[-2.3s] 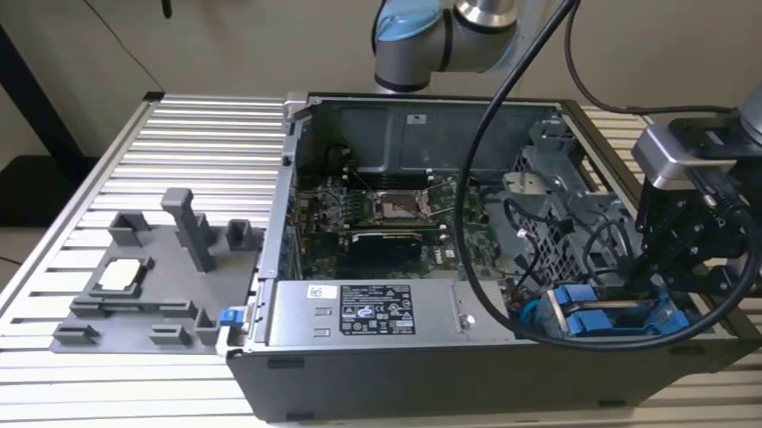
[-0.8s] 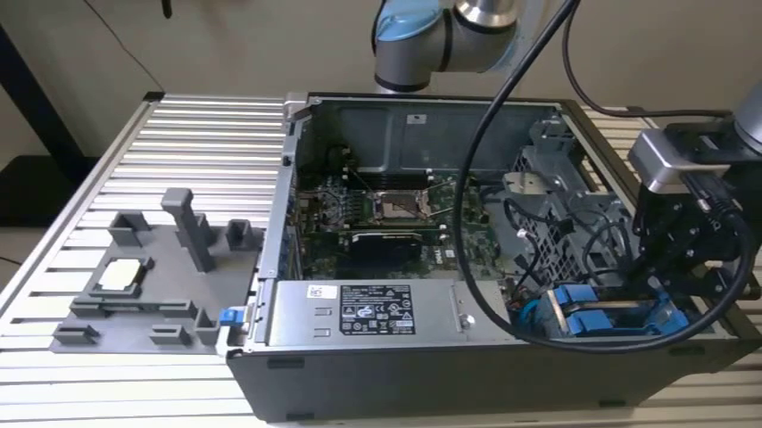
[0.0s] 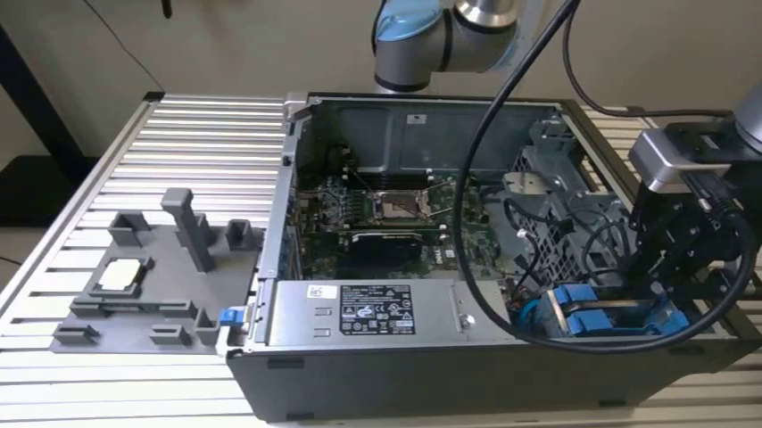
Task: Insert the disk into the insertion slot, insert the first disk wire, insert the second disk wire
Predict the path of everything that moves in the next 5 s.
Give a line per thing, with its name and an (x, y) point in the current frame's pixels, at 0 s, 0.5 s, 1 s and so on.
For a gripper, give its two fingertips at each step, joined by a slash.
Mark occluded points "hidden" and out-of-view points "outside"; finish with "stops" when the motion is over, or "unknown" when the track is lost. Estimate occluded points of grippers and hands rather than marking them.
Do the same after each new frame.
gripper: (629, 271)/(640, 291) (635, 264)/(646, 284) (647, 250)/(660, 271) (661, 235)/(674, 256) (665, 231)/(679, 252) (665, 230)/(679, 251) (658, 221)/(671, 241) (647, 209)/(659, 228) (638, 203)/(650, 220) (630, 204)/(642, 221) (616, 205)/(627, 222)

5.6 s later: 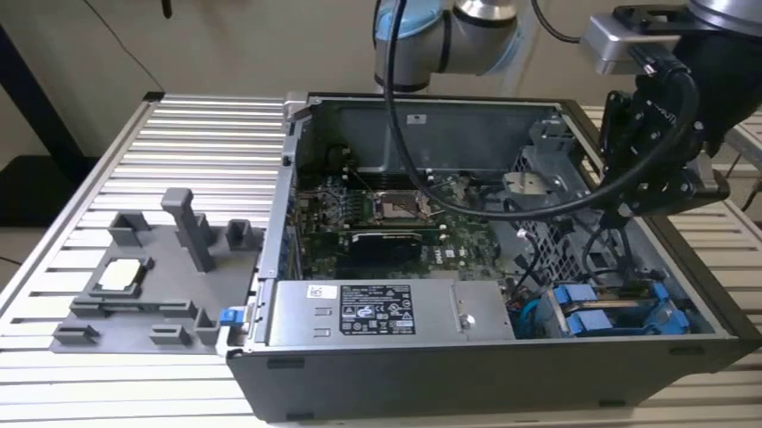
gripper: (599, 205)/(609, 223) (587, 206)/(596, 223) (577, 208)/(587, 225) (569, 210)/(578, 227) (567, 212)/(576, 230) (563, 212)/(573, 230) (557, 213)/(566, 231) (551, 210)/(560, 227) (547, 209)/(556, 225) (550, 213)/(560, 229) (552, 216)/(563, 231)

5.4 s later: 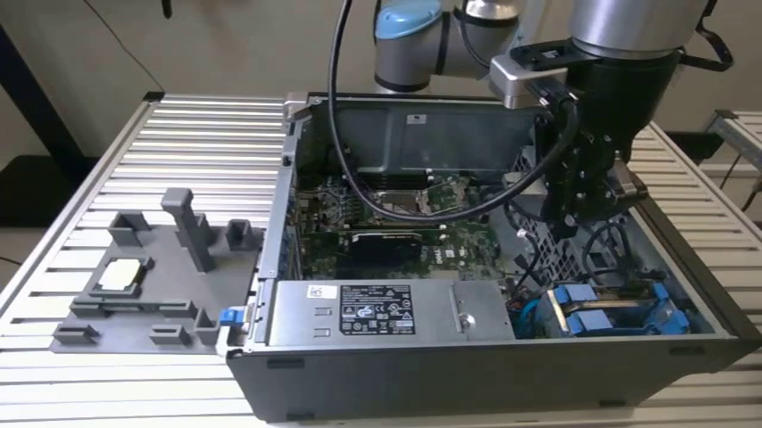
black disk power cable: (530, 229) (531, 229) (532, 229) (533, 229) (533, 229) (534, 229) (535, 228) (535, 228) (537, 229) (541, 229) (546, 231)
gripper: (551, 218)/(563, 233) (555, 224)/(562, 233) (558, 225)/(565, 234) (558, 226)/(565, 235) (558, 226)/(565, 235) (558, 226)/(565, 235) (559, 229)/(562, 233) (559, 229)/(562, 233) (559, 229)/(562, 233) (567, 233)/(570, 237) (574, 239)/(577, 244)

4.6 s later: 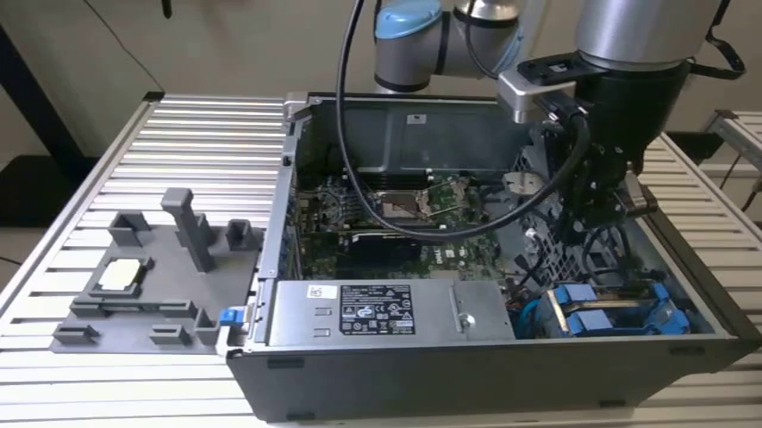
black disk power cable: (542, 229) (547, 232) (552, 234) (558, 237) (563, 240) (570, 244) (574, 246) (569, 241) stops
gripper: (568, 234)/(571, 238) (576, 241)/(579, 245) (585, 248)/(588, 252) (593, 255)/(597, 260) (602, 263)/(606, 268) (610, 272)/(614, 277) (616, 279)/(620, 285) (608, 267)/(612, 273) (601, 255)/(604, 260) stops

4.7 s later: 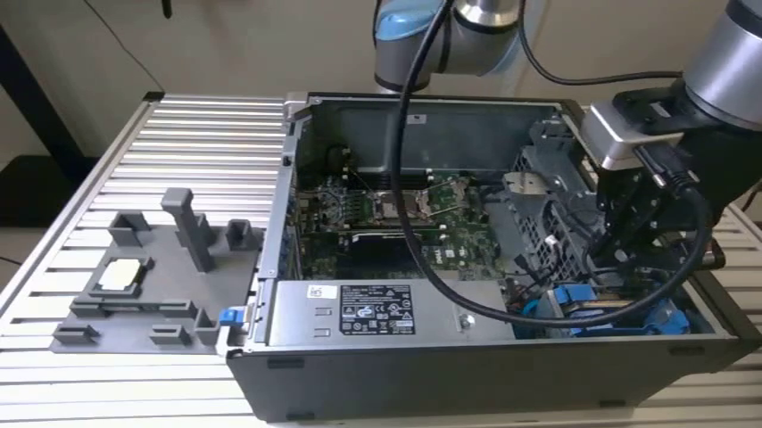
black disk power cable: (564, 237) (566, 237) (568, 238) (570, 239) (572, 241) (574, 243) stops
gripper: (602, 254)/(605, 259) (605, 254)/(608, 259) (605, 255)/(609, 261) (606, 258)/(609, 263) (608, 261)/(611, 266) (611, 264)/(614, 270) (612, 269)/(615, 274) stops

